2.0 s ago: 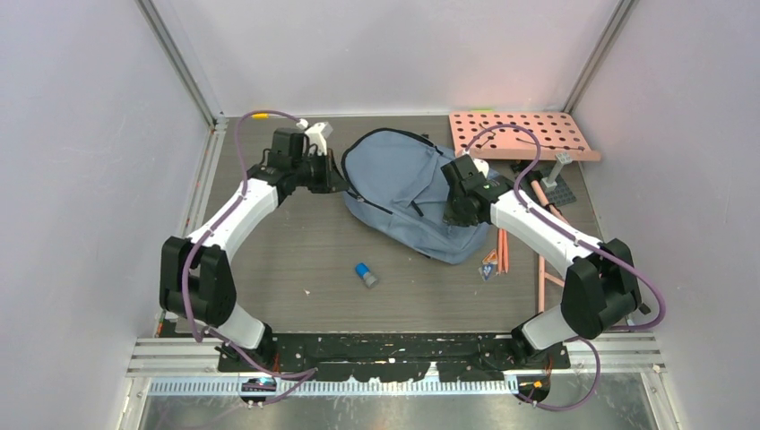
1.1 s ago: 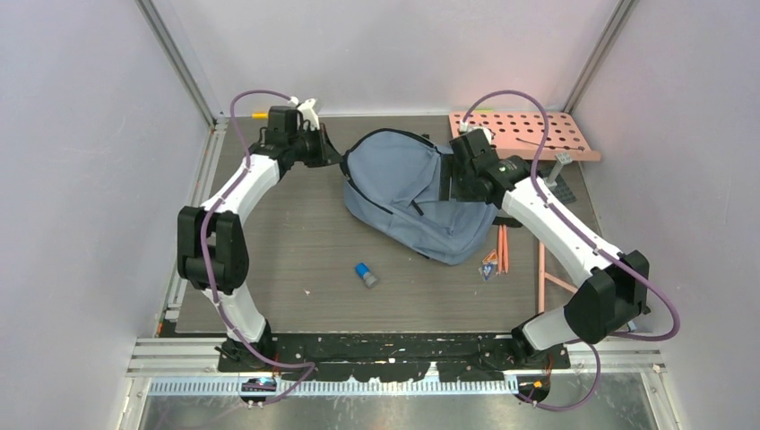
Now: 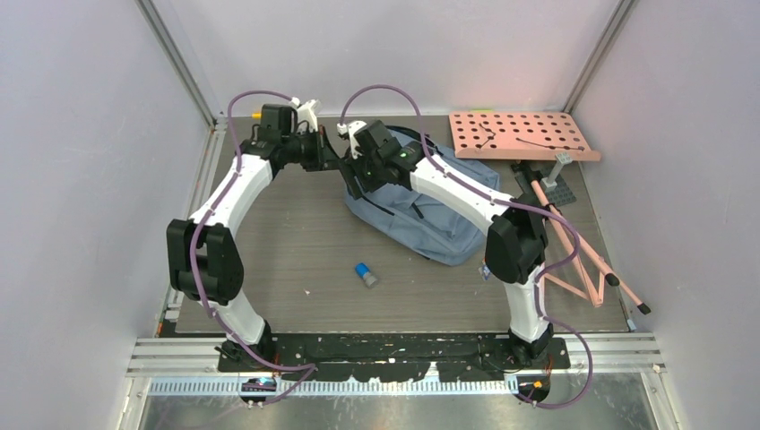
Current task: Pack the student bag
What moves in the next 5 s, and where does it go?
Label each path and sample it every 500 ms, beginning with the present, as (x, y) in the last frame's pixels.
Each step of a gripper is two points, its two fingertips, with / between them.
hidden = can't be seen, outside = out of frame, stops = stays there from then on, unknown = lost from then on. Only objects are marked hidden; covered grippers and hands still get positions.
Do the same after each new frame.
blue-grey backpack: (418, 196) (418, 196) (415, 198) (412, 200) (409, 200) (406, 200) (405, 200) (404, 200) (394, 197) (371, 191) (355, 186)
robot's left gripper: (344, 165)/(344, 165) (340, 164)/(341, 163) (334, 152)/(334, 151) (338, 144)/(339, 143) (338, 141)/(338, 141) (328, 138)/(329, 138) (328, 136)/(329, 135) (318, 139)/(319, 138) (312, 145)/(313, 145) (293, 161)/(294, 161) (303, 167)/(303, 167)
robot's right gripper: (350, 193)/(370, 181) (361, 192)/(361, 191) (359, 195)/(360, 194) (356, 198)/(356, 198) (350, 198)/(351, 198) (342, 193)/(366, 170) (450, 165)/(482, 173) (456, 197)/(484, 209) (459, 214)/(468, 218) (430, 188)/(430, 188) (393, 153)/(409, 155)

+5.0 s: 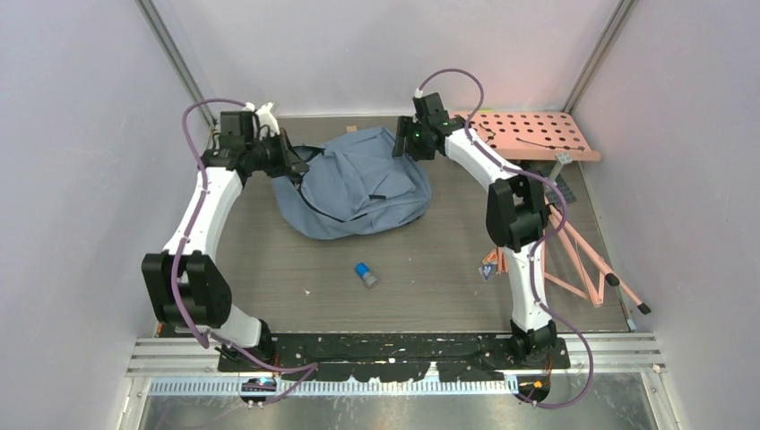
blue-grey backpack: (354, 185) (354, 186) (353, 186) (353, 186) (353, 186) (356, 185) (360, 185) (364, 187) (365, 193) stops
robot's left gripper: (308, 167)/(308, 167) (318, 166)/(319, 166) (311, 171)/(311, 171) (305, 173)/(306, 172) (301, 165)/(302, 164) (297, 162)/(297, 162) (293, 163)/(293, 162) (282, 152)/(282, 152) (281, 156)/(286, 153) (311, 195)/(324, 188) (301, 210)/(312, 204)
robot's right gripper: (392, 155)/(411, 157) (329, 179)/(349, 168) (309, 218)/(326, 200) (315, 215)/(322, 206) (326, 210)/(326, 210) (335, 208)/(335, 208) (344, 207)/(344, 207) (360, 218)/(360, 218) (374, 225)/(375, 224) stops

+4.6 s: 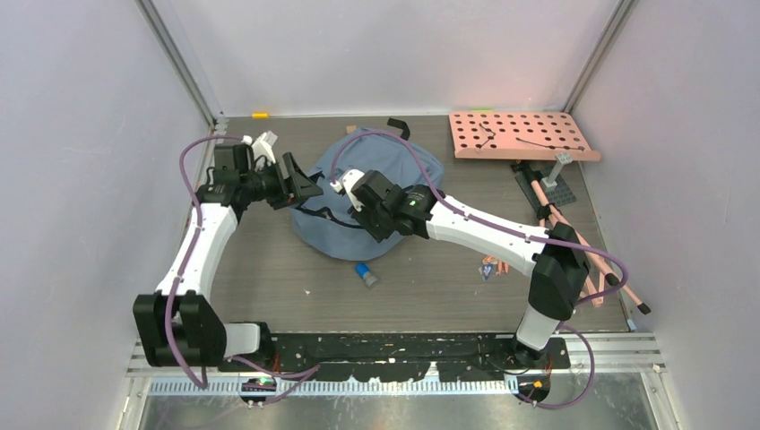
robot's left gripper: (306, 198)/(322, 190) (301, 213)/(312, 207) (303, 217)/(312, 210) (308, 219)/(311, 217) (303, 215)/(304, 215) (302, 215)/(302, 215) (294, 213)/(294, 213) (288, 205)/(289, 205) (283, 184)/(283, 183) (283, 180)/(284, 180) (283, 188)/(284, 187)
robot's right gripper: (373, 229)/(379, 223) (372, 231)/(378, 224) (373, 230)/(379, 223) (377, 230)/(383, 222) (361, 231)/(373, 213) (333, 244)/(344, 224) (337, 233)/(337, 233) (342, 230)/(342, 230) (348, 228)/(348, 228) (359, 228)/(359, 228) (346, 225)/(360, 204)

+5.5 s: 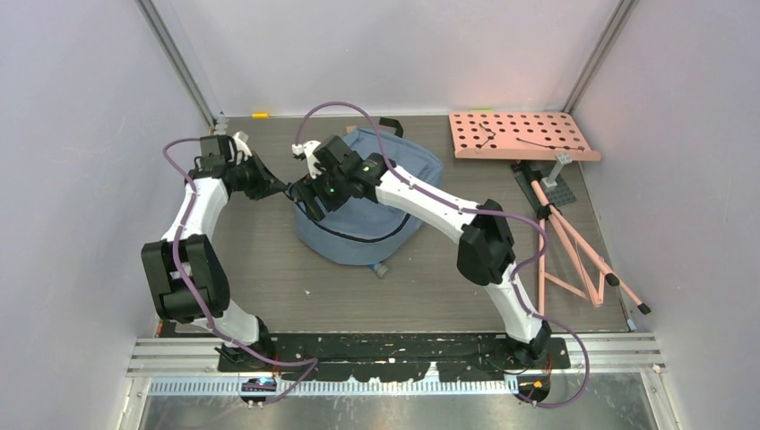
small grey stick with blue cap: (376, 266) (376, 266) (376, 266) (375, 268) (375, 269) (370, 274) (361, 281) (352, 288) (341, 294) (332, 297) (326, 299)
robot's left gripper: (285, 187)/(285, 187) (283, 186)/(284, 185) (282, 182)/(283, 181) (286, 175)/(286, 175) (286, 181)/(286, 181) (286, 163)/(286, 163) (285, 170)/(285, 170) (285, 172)/(285, 171) (283, 171)/(284, 171) (282, 169)/(282, 168) (263, 179)/(284, 164)
robot's right gripper: (309, 217)/(327, 202) (309, 221)/(319, 214) (316, 218)/(316, 218) (321, 213)/(321, 213) (325, 216)/(325, 216) (329, 211)/(343, 198) (311, 169)/(327, 163) (284, 180)/(294, 173) (282, 185)/(292, 178) (282, 179)/(283, 178) (292, 173)/(292, 173)

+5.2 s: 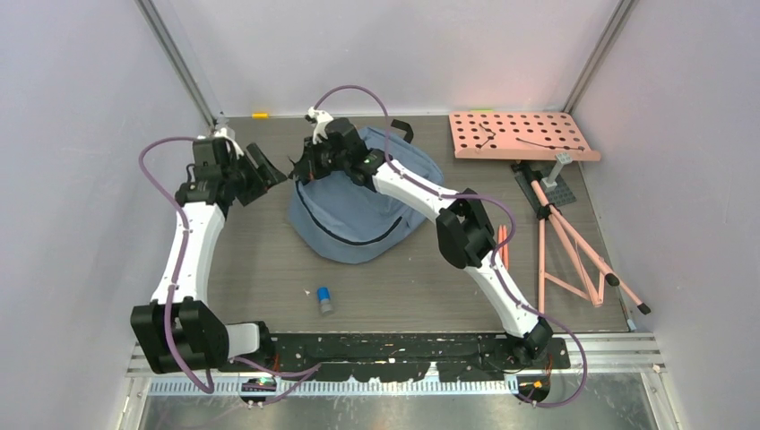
blue-grey backpack: (363, 196) (363, 196) (363, 196) (363, 197) (361, 198) (357, 199) (351, 195) (344, 186) stops
small grey stick with blue cap: (324, 299) (324, 299) (325, 299) (329, 299) (334, 297) (342, 293) (350, 289) (353, 287) (351, 289) (344, 293) (339, 295)
robot's left gripper: (266, 189)/(284, 176) (285, 196)/(301, 182) (299, 196)/(300, 196) (292, 211)/(293, 211) (291, 213)/(292, 212) (291, 211)/(292, 211) (275, 181)/(276, 180) (266, 148)/(282, 141) (264, 152)/(290, 146) (321, 203)/(345, 205) (320, 199)/(339, 202)
robot's right gripper: (296, 171)/(296, 171) (298, 170)/(298, 170) (299, 169)/(299, 169) (301, 164)/(301, 164) (316, 163)/(316, 163) (324, 163)/(324, 163) (333, 124)/(353, 119) (383, 103)/(404, 98) (376, 164)/(390, 159) (356, 197)/(368, 189) (349, 202)/(362, 191)

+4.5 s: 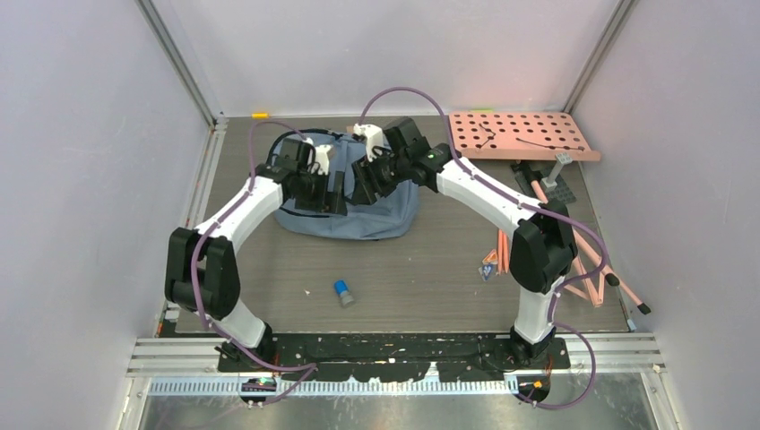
robot's left gripper: (321, 208)/(345, 210) (321, 198)/(339, 201) (330, 200)/(335, 201) (333, 201)/(334, 201) (332, 201)/(333, 201) (330, 201)/(331, 201) (327, 205)/(328, 205) (323, 205)/(324, 205) (319, 201)/(326, 203) (327, 169)/(350, 169) (323, 185)/(340, 186)
robot's right gripper: (354, 200)/(366, 191) (349, 204)/(362, 193) (347, 206)/(358, 196) (343, 205)/(353, 198) (342, 202)/(342, 202) (344, 186)/(344, 186) (355, 167)/(355, 167) (359, 145)/(359, 145) (357, 139)/(361, 139) (371, 125)/(388, 123) (373, 131)/(390, 129)

